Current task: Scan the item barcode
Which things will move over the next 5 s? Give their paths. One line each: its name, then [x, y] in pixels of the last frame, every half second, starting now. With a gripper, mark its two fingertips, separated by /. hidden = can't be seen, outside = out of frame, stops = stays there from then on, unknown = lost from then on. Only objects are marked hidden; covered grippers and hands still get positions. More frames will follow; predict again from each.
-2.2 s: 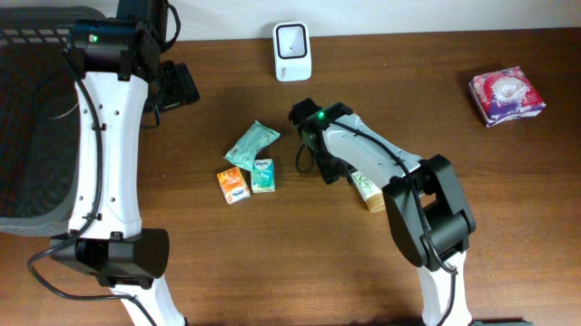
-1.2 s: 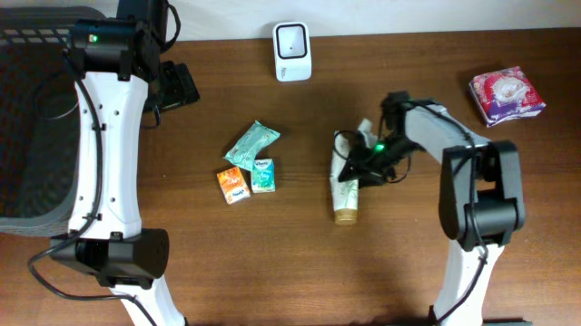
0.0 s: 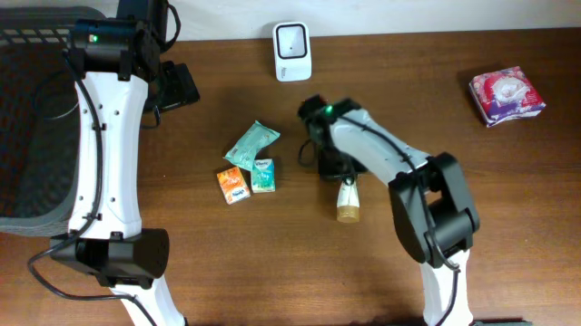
white tube with gold cap: [348, 177] [348, 177] [349, 177] [349, 171] [346, 144] [344, 118] [354, 123] [361, 172] [359, 172] [351, 170] [384, 177]
robot's right gripper: [349, 179]/[350, 179] [354, 166]/[370, 174] [357, 178]/[392, 182] [346, 176]/[346, 176] [329, 98]/[329, 98] [340, 104]/[340, 105] [364, 125]/[365, 126] [333, 138]/[376, 142] [356, 159]/[388, 164] [347, 155]/[352, 159] [375, 153]/[406, 166]

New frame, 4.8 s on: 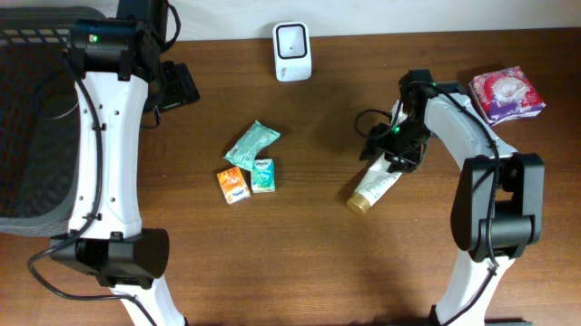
white tube with gold cap: [384, 177] [384, 177] [357, 169] [347, 180] [340, 180] [323, 161] [324, 165] [327, 168] [320, 59] [310, 35] [310, 35]
robot's right gripper: [363, 160]/[387, 170] [372, 163]/[402, 176] [360, 165]/[360, 166] [348, 175]/[369, 182] [323, 173]/[359, 186] [315, 159]/[315, 159] [341, 154]/[368, 169] [315, 178]/[339, 175] [321, 54]/[322, 54] [295, 34]/[297, 34] [293, 28]/[294, 28]

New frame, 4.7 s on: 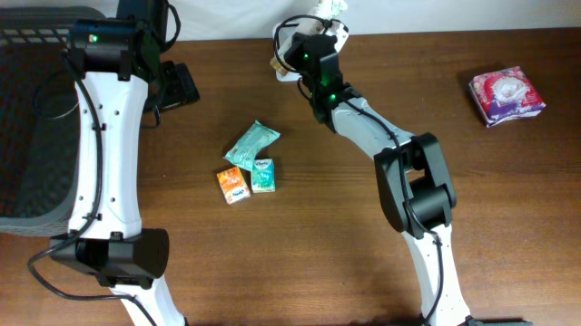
white tube with gold cap: [307, 36] [313, 35] [380, 61] [462, 94] [491, 109] [484, 113] [477, 117] stops
small teal tissue pack: [262, 176] [262, 176] [262, 176] [262, 176] [262, 176] [262, 176] [262, 176] [278, 176] [303, 176] [322, 171] [314, 150]
robot's right gripper: [297, 37]/[298, 38] [305, 37]/[305, 38] [292, 21]/[294, 22] [467, 75]/[469, 76] [503, 105]/[512, 111] [304, 122]/[339, 121] [265, 164]/[285, 159] [303, 182]/[306, 182] [305, 160]/[324, 157] [311, 173]/[320, 172] [312, 146]/[312, 146]

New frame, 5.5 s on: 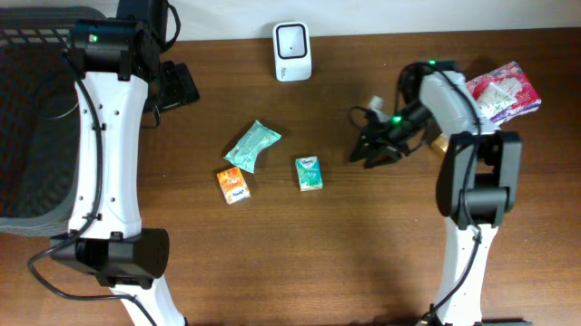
small teal tissue pack: [309, 173] [308, 171] [308, 165] [322, 165] [336, 164] [328, 141] [312, 111] hidden hidden [463, 83] [510, 137]
robot's right gripper: [352, 161]/[363, 166] [299, 181]/[311, 177] [301, 171]/[301, 171] [358, 163]/[360, 165] [337, 161]/[349, 162] [314, 140]/[314, 140] [309, 96]/[309, 96] [346, 102]/[346, 102] [299, 27]/[300, 26] [453, 66]/[453, 66] [518, 116]/[537, 126]

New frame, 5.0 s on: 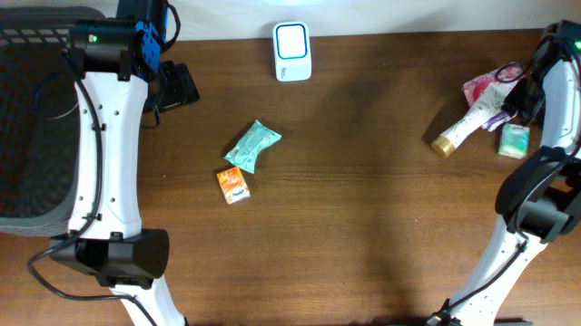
mint green wipes pouch: [252, 146] [252, 146] [252, 146] [271, 145] [352, 143] [383, 147] [379, 148] [389, 152] [352, 174] [349, 175] [346, 176]
small orange tissue pack: [233, 185] [233, 185] [233, 185] [234, 187] [237, 197] stops
robot's right gripper: [515, 116]/[539, 128] [398, 109]/[412, 116] [252, 126]/[288, 136] [256, 143]/[270, 147] [367, 136]/[368, 136] [364, 136]/[403, 135] [376, 148]/[384, 150] [390, 149]/[390, 149] [307, 178]/[332, 170] [354, 170]/[354, 170] [348, 182]/[348, 182]

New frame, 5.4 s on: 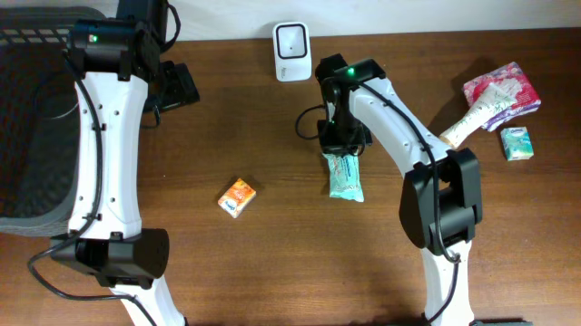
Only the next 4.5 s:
mint green wipes pouch: [343, 177] [347, 180] [349, 182] [351, 184] [356, 187] [352, 186] [331, 182] [331, 182] [327, 172] [336, 175]
robot's right gripper: [338, 156]/[338, 156] [351, 172]/[351, 172] [345, 169]/[345, 169] [354, 188]/[354, 188] [344, 187]/[369, 183] [341, 188]/[363, 182] [316, 173]/[322, 173] [309, 180]/[334, 172] [324, 166]/[325, 166] [347, 173]/[363, 179]

